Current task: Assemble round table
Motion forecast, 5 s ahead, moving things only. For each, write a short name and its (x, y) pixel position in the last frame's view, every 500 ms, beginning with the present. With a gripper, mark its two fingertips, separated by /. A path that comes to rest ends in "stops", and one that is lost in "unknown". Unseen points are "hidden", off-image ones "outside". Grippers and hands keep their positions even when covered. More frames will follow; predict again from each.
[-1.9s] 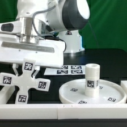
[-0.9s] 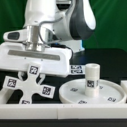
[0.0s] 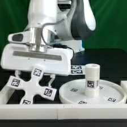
white cross-shaped table base: (32, 89) (33, 91) stops
gripper: (23, 86)/(45, 89) (27, 82)/(47, 84) (28, 74)/(49, 75) (30, 69)/(51, 67) (32, 65)/(54, 61) (28, 71)/(51, 65) (27, 76)/(50, 69) (18, 83)/(42, 78) (17, 90)/(42, 86) (18, 91)/(43, 87) (21, 93)/(45, 89)

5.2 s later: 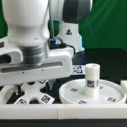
white cross-shaped table base: (33, 91) (33, 91) (33, 91) (33, 91) (44, 74) (59, 58) (73, 51) (76, 52) (86, 54) (92, 56) (93, 58)
gripper: (21, 93)/(45, 89) (19, 93)/(43, 89) (20, 96)/(43, 92) (24, 95)/(40, 92) (36, 77)/(52, 75) (40, 66)/(57, 65) (63, 51)/(79, 50) (66, 52)/(82, 51) (78, 54)/(94, 53) (84, 56)/(98, 54) (85, 60)/(100, 58)

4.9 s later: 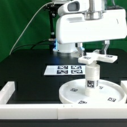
white cross-shaped table base: (93, 58) (93, 59) (93, 60) stops
gripper: (86, 58)/(100, 57) (85, 62)/(100, 60) (85, 62)/(101, 60) (85, 62)/(98, 61) (88, 61)/(97, 61) (89, 61)/(96, 62) (89, 51)/(105, 51) (85, 53)/(106, 50) (87, 53)/(109, 51) (79, 59)/(101, 56) (82, 63)/(104, 60)

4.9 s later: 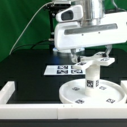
gripper: (81, 63)/(103, 60) (84, 63)/(102, 61) (85, 62)/(100, 62) (89, 61)/(97, 63) (92, 61)/(94, 64) (93, 60)/(95, 65) (91, 51)/(105, 54) (86, 52)/(108, 52) (86, 52)/(109, 51) (82, 58)/(104, 57) (83, 63)/(105, 62)

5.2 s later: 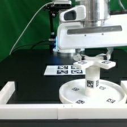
gripper: (85, 63)/(103, 62) (86, 62)/(101, 63) (90, 61)/(97, 64) (86, 56)/(102, 58) (89, 56)/(112, 55) (90, 57)/(111, 55) (86, 59)/(106, 57) (83, 64)/(103, 62) (85, 64)/(100, 63) (86, 63)/(100, 64) (89, 62)/(98, 65)

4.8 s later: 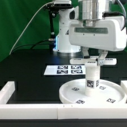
gripper: (89, 62)/(98, 65) (88, 61)/(100, 65) (89, 56)/(110, 58) (82, 57)/(105, 57) (83, 58)/(105, 57) (85, 58)/(108, 57) (80, 62)/(102, 62) (80, 62)/(103, 63) (84, 62)/(99, 63) (90, 62)/(97, 65) (92, 62)/(94, 65)

